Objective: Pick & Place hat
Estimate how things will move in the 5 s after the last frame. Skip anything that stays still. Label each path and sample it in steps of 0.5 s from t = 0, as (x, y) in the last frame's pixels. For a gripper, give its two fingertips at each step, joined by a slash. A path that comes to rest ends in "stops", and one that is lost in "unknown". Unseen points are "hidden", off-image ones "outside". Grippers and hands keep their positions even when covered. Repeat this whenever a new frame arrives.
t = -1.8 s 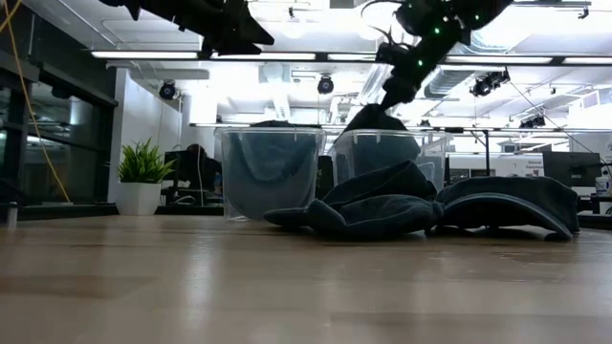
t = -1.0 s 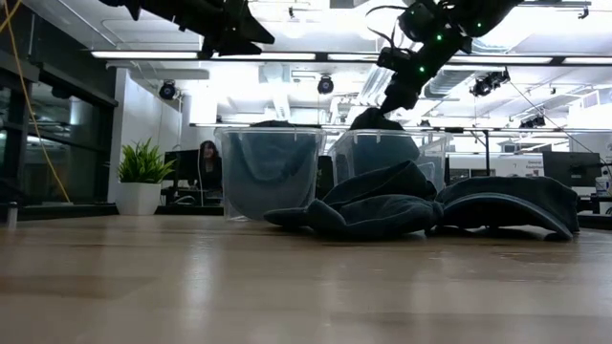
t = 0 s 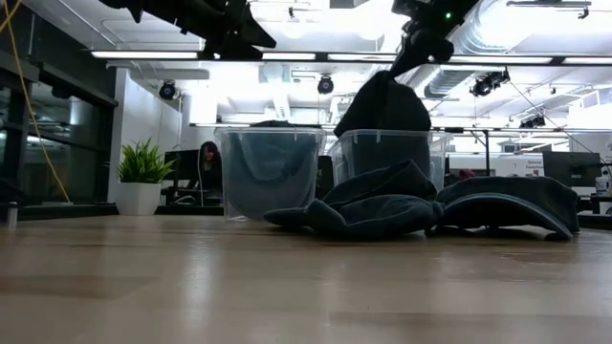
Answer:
dark baseball cap: (384, 135) (385, 150) (385, 166) (384, 172) (385, 173) stops
robot's left gripper: (262, 56)/(274, 46) (262, 55)/(275, 44) (262, 55)/(275, 44) (262, 56)/(274, 45) (262, 56)/(274, 45) (261, 59)/(274, 48) (262, 58)/(274, 48) (262, 59)/(274, 48) (261, 62)/(273, 52) (260, 75)/(267, 62) (264, 61)/(264, 43)
robot's right gripper: (387, 77)/(387, 77) (376, 97)/(376, 97) (362, 131)/(362, 131) (361, 131)/(361, 131) (361, 133)/(361, 133) (362, 133)/(362, 133) (363, 138)/(364, 134) (362, 132)/(366, 122) (361, 94)/(366, 86) (373, 89)/(369, 88) (433, 157)/(424, 155)

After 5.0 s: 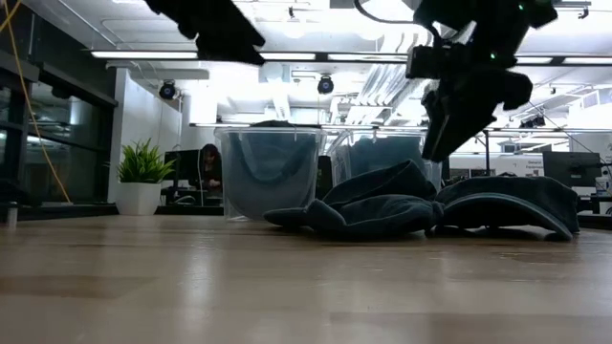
dark baseball cap: (365, 204) (365, 204) (365, 204) (368, 202) (388, 162) (372, 98) (353, 44) stops
robot's left gripper: (263, 63)/(264, 46) (270, 76)/(273, 62) (272, 73)/(276, 58) (272, 74)/(276, 58) (276, 65)/(282, 49) (294, 2)/outside (296, 20)/(300, 6) (306, 39)/(308, 32) (308, 32)/(308, 32) stops
robot's right gripper: (433, 160)/(424, 158) (418, 176)/(410, 174) (413, 183)/(408, 181) (412, 180)/(411, 180) (403, 103)/(403, 103) (398, 20)/(398, 20) outside outside outside outside outside

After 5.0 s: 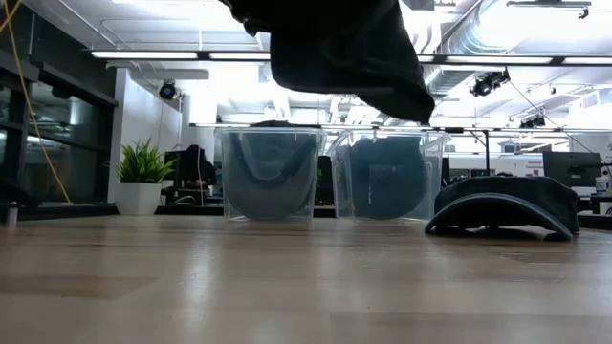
dark baseball cap: (349, 50) (358, 13) hidden hidden (361, 0) (364, 1) (366, 2) (368, 3) (371, 8) (375, 29) (378, 50)
robot's left gripper: (308, 35)/(308, 35) (318, 9)/(318, 8) outside outside outside outside outside outside outside outside outside
robot's right gripper: outside (432, 9)/(433, 11) (444, 30)/(447, 44) outside/(438, 3) outside outside outside outside outside outside (409, 6)/(409, 6)

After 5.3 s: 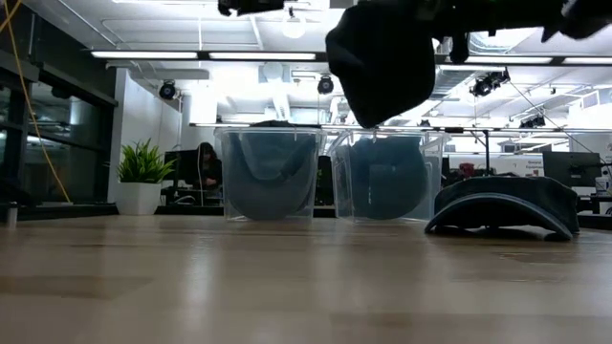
dark baseball cap: (381, 62) (377, 91) (376, 121) (378, 149) (379, 158) stops
robot's left gripper: (283, 6)/outside (259, 10)/outside (259, 12)/outside (259, 8)/outside (259, 8)/outside (260, 9)/outside (260, 10)/outside (260, 12)/outside (259, 15)/outside (271, 21)/(281, 5) (285, 45)/(295, 31)
robot's right gripper: (400, 17)/(400, 17) (395, 46)/(395, 46) (380, 77)/(380, 77) (389, 111)/(389, 111) (396, 133)/(396, 134) (396, 134)/(397, 134) (394, 131)/(396, 133) (394, 118)/(405, 124) (410, 91)/(423, 99) (440, 66)/(448, 76) (471, 68)/(468, 82)

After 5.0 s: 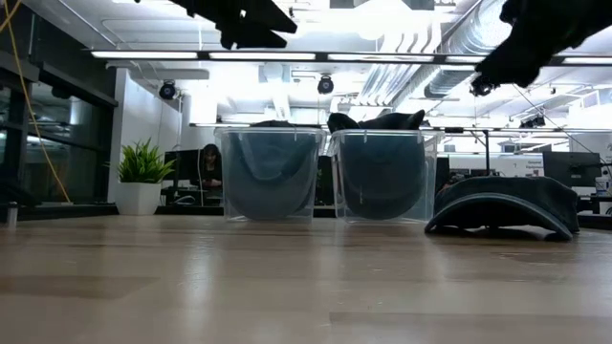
robot's left gripper: (285, 45)/(295, 31) (285, 45)/(295, 29) (287, 44)/(296, 26) (277, 48)/(283, 32) (256, 71)/(261, 60) (243, 69)/(247, 57) stops
robot's right gripper: (471, 68)/(468, 82) (482, 51)/(468, 73) (508, 116)/(499, 129) (527, 168)/(502, 167) (533, 172)/(511, 171) (538, 174)/(520, 179) (540, 206)/(521, 201) (526, 181)/(523, 181) (536, 175)/(522, 178) (530, 195)/(515, 194) (525, 197)/(524, 197)

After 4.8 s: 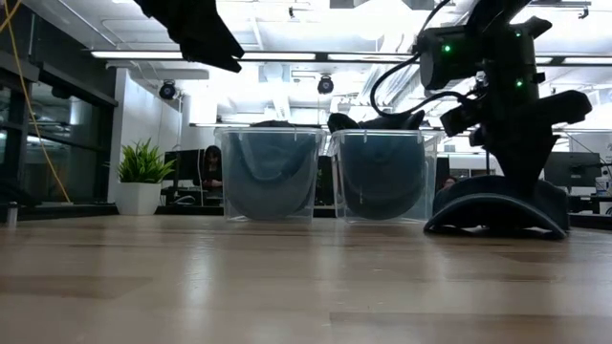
dark baseball cap: (499, 206) (501, 206) (505, 200) (508, 166) (456, 40) hidden hidden hidden hidden hidden hidden
robot's left gripper: (239, 70)/(242, 56) (239, 70)/(242, 56) (239, 70)/(242, 55) (239, 70)/(242, 54) (248, 59)/(250, 38) (290, 4)/outside outside outside outside outside outside
robot's right gripper: (526, 197)/(519, 196) (526, 196)/(525, 196) (527, 194)/(527, 194) (537, 150)/(537, 150) (493, 23)/(493, 23) outside outside outside outside outside outside

